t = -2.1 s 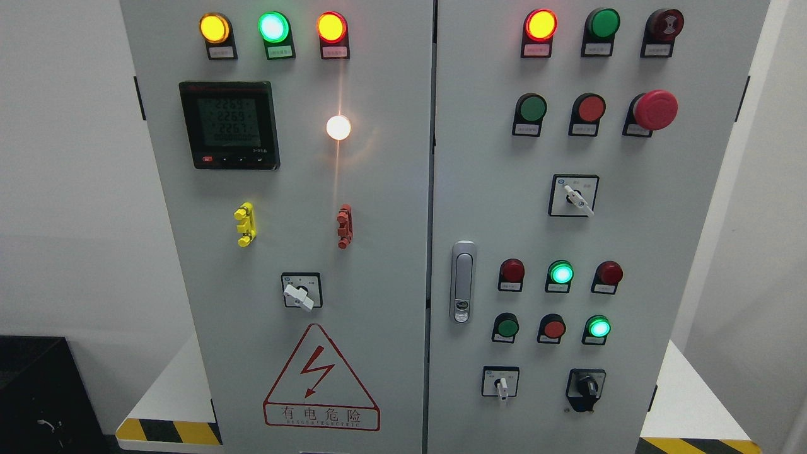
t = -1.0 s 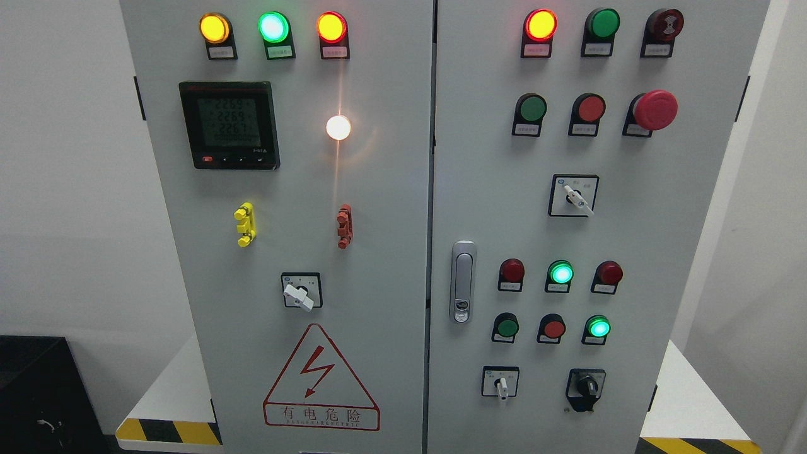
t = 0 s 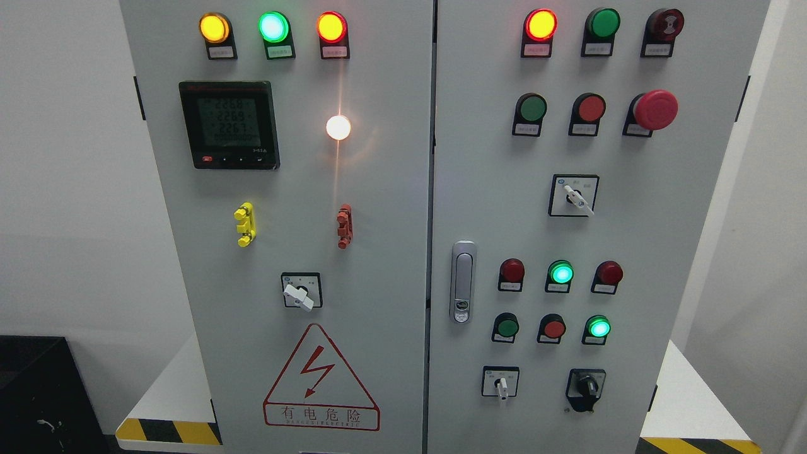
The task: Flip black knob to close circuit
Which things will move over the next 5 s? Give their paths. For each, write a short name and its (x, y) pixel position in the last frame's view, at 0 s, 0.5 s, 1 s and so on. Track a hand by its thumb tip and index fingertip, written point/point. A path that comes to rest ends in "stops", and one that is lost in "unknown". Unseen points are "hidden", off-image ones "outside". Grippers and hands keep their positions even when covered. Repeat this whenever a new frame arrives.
grey robot hand: outside outside outside outside outside outside outside (556, 443)/(606, 440) (560, 426)/(612, 422) (563, 410)/(614, 407) (568, 402)/(619, 400)

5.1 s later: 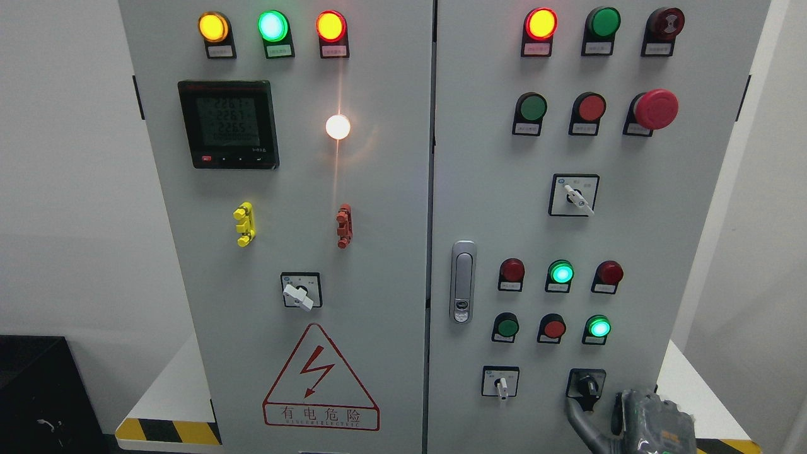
grey robot hand: (570, 401)/(620, 399) (573, 401)/(624, 399) (575, 401)/(626, 400) (580, 403)/(631, 401) (587, 405)/(639, 401) (591, 405)/(644, 400) (595, 405)/(649, 399) (595, 404)/(647, 398) (588, 402)/(639, 399) (572, 406)/(623, 402) (564, 419)/(614, 412)

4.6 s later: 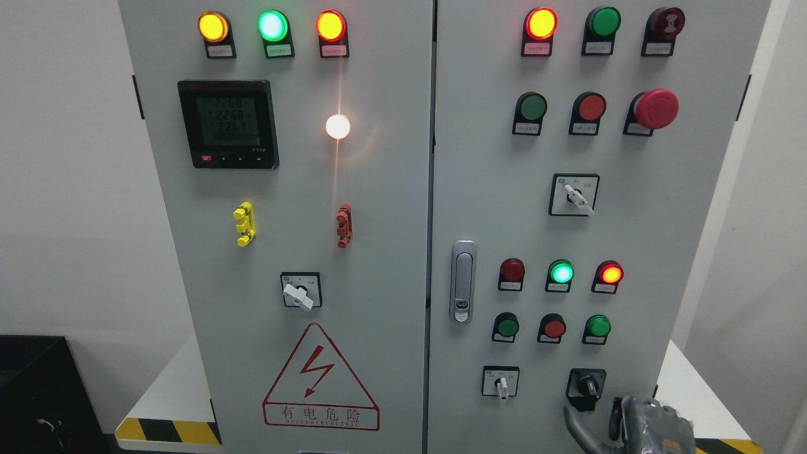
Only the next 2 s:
grey robot hand: (567, 407)/(618, 404) (562, 422)/(613, 415) (569, 445)/(607, 445) outside outside

